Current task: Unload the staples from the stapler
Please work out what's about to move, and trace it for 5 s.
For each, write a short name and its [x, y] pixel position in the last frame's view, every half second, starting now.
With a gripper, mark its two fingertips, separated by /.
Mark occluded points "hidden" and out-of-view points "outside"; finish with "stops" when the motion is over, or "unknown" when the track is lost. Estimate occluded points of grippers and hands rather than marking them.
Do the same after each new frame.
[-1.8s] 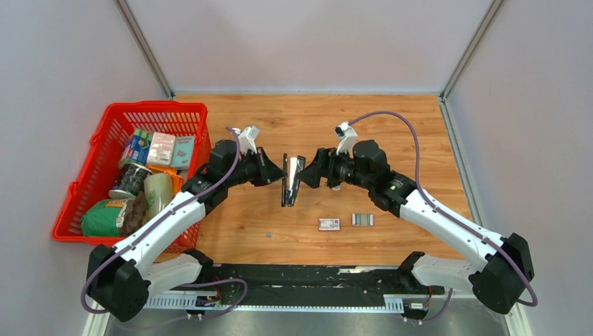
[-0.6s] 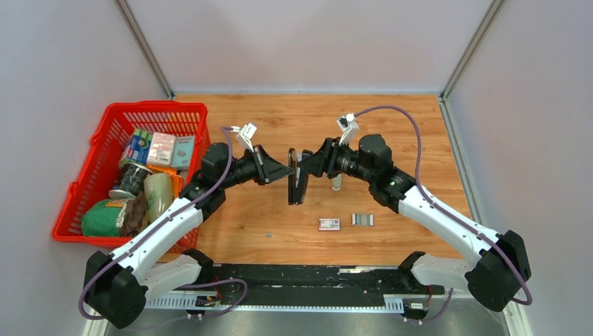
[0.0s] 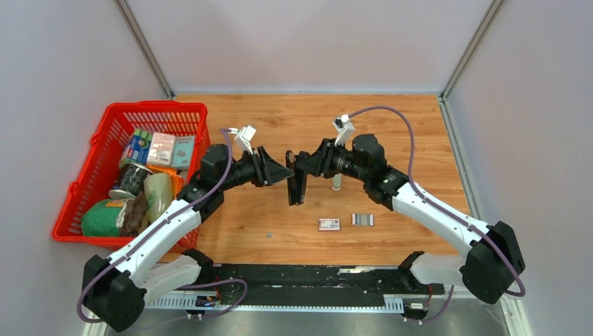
black stapler: [296, 177] [284, 163] [270, 156] stops
robot's left gripper: [285, 172]/[292, 171] [246, 174]/[260, 172] [230, 185]/[245, 182] [230, 187]/[245, 183] [232, 188]/[248, 185] [240, 185]/[255, 184] [262, 178]/[276, 177] [301, 165]/[318, 167] [321, 164]/[339, 167] [330, 167]/[348, 171] [328, 168]/[345, 173]
robot's right gripper: [298, 163]/[303, 162] [287, 149]/[293, 149] [272, 144]/[278, 144] [270, 141]/[277, 142] [265, 140]/[279, 142] [276, 137]/[296, 138] [326, 150]/[349, 153] [348, 165]/[374, 170] [359, 179]/[384, 184] [356, 186]/[381, 190] [355, 189]/[380, 192]

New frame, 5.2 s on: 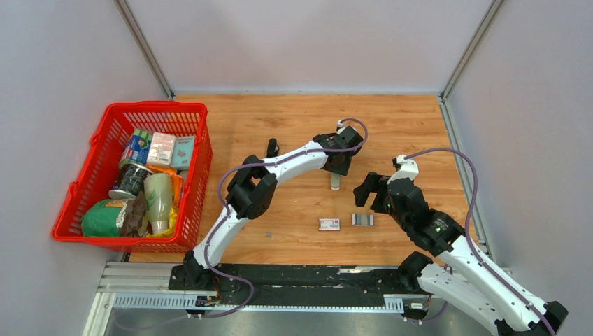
grey-green and white stapler: [336, 174] [330, 179] [319, 193] [308, 208] [300, 221] [297, 226] [294, 230] [289, 232] [284, 233] stops
robot's left gripper: [331, 170]/[342, 173] [330, 174]/[337, 177] [323, 177]/[330, 182] [311, 197]/[315, 204] [303, 216]/[305, 224] [303, 221]/[304, 229] [301, 227]/[301, 236] [296, 225]/[297, 233] [291, 224]/[293, 232] stops
robot's right gripper: [355, 190]/[380, 193] [355, 191]/[380, 194] [349, 194]/[372, 193] [330, 196]/[346, 188] [316, 211]/[321, 197] [308, 223]/[309, 210] [303, 229]/[303, 226] [298, 230]/[298, 229] [293, 232]/[293, 231] stops

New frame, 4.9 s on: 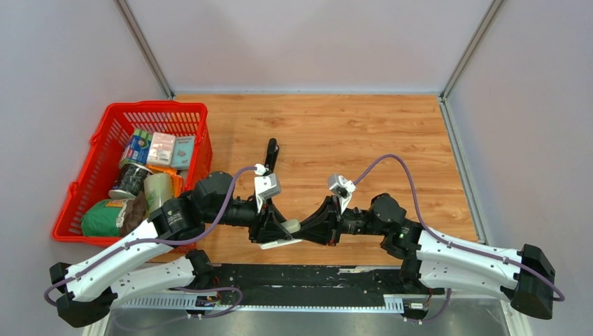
grey-green and white stapler: [281, 234] [278, 235] [275, 236] [278, 221] [286, 208] [285, 181] [285, 180] [283, 187] [281, 190] [275, 198] [271, 206]
robot's left gripper: [290, 224]/[292, 232] [289, 224]/[291, 233] [285, 226]/[287, 234] [292, 199]/[296, 207] [294, 190]/[298, 198] [285, 157]/[292, 163] [286, 158]/[294, 163] [284, 166]/[292, 169] [281, 168]/[289, 171] [276, 173]/[285, 176] [274, 179]/[282, 182]
robot's right gripper: [292, 236]/[292, 234] [290, 237]/[290, 236] [285, 241]/[285, 239] [285, 257]/[285, 256] [297, 249]/[298, 245] [315, 242]/[326, 225] [322, 187]/[322, 187] [294, 185]/[294, 185] [284, 194]/[284, 194] [277, 204]/[277, 204] [271, 213]/[271, 213]

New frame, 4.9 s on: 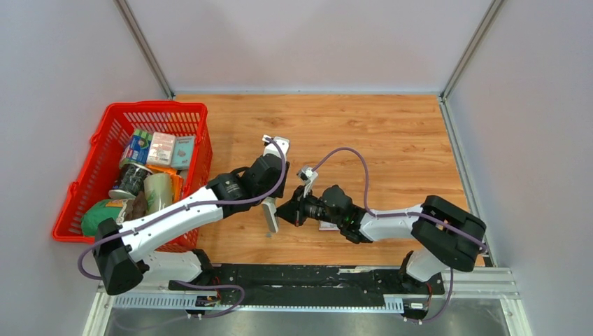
grey-green and white stapler: [271, 205] [271, 210] [271, 203] [271, 189] [271, 180] [272, 178] [273, 176] [294, 188] [308, 188] stops
robot's left gripper: [274, 178]/[282, 181] [274, 182]/[282, 185] [275, 176]/[284, 178] [269, 161]/[278, 163] [270, 152]/[279, 154] [271, 156]/[279, 158] [269, 163]/[278, 165] [294, 175]/[300, 179] [310, 175]/[315, 181] stops
robot's right gripper: [272, 212]/[272, 212] [270, 216]/[270, 216] [275, 210]/[275, 210] [299, 203]/[299, 203] [283, 231]/[283, 231] [272, 210]/[272, 210] [293, 186]/[293, 186] [316, 185]/[316, 185] [314, 198]/[314, 198] [316, 195]/[316, 195] [320, 192]/[320, 192]

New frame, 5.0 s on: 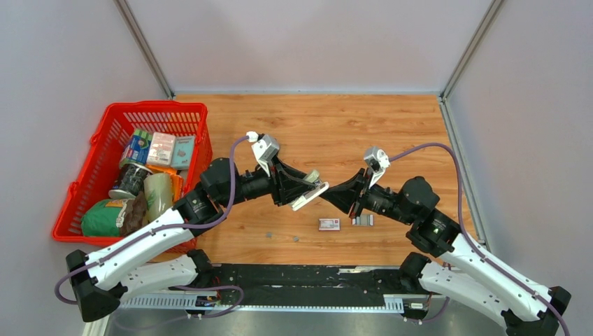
grey-green and white stapler: [309, 191] [312, 187] [320, 181] [323, 182] hidden hidden [314, 159] [313, 159] [313, 158] [312, 156] [314, 151]
robot's left gripper: [311, 178]/[315, 185] [321, 179]/[324, 186] [329, 174]/[332, 182] [331, 168]/[338, 174] [314, 153]/[322, 156] [311, 143]/[318, 146] [308, 148]/[316, 151] [310, 154]/[321, 158] [309, 153]/[318, 157] [306, 148]/[314, 151] [312, 143]/[313, 143]
robot's right gripper: [320, 192]/[320, 192] [317, 190]/[317, 190] [320, 187]/[320, 187] [328, 190]/[328, 190] [333, 193]/[333, 193] [335, 196]/[335, 196] [335, 197]/[336, 196] [334, 199]/[337, 198] stops

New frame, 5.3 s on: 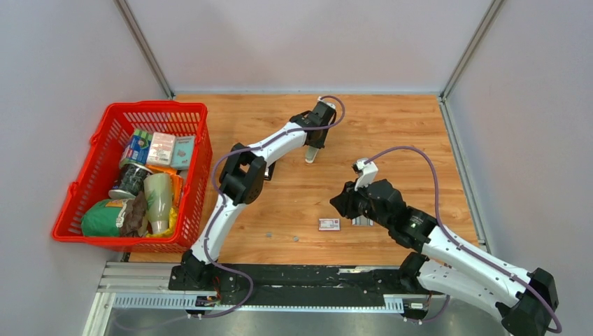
grey-green and white stapler: [315, 148] [307, 150] [298, 154] [288, 158] stops
robot's left gripper: [314, 143]/[316, 144] [312, 143]/[317, 145] [299, 147]/[304, 149] [282, 151]/[286, 153] [275, 154]/[290, 157] [275, 136]/[295, 140] [267, 168]/[286, 174] [252, 172]/[272, 178] [248, 175]/[268, 181] stops
robot's right gripper: [331, 201]/[334, 199] [328, 200]/[331, 199] [328, 200]/[331, 199] [327, 201]/[331, 199] [322, 203]/[335, 198] [320, 203]/[335, 196] [301, 234]/[314, 220] [294, 243]/[306, 229] [296, 247]/[304, 236] [296, 242]/[305, 232] [293, 237]/[302, 227]

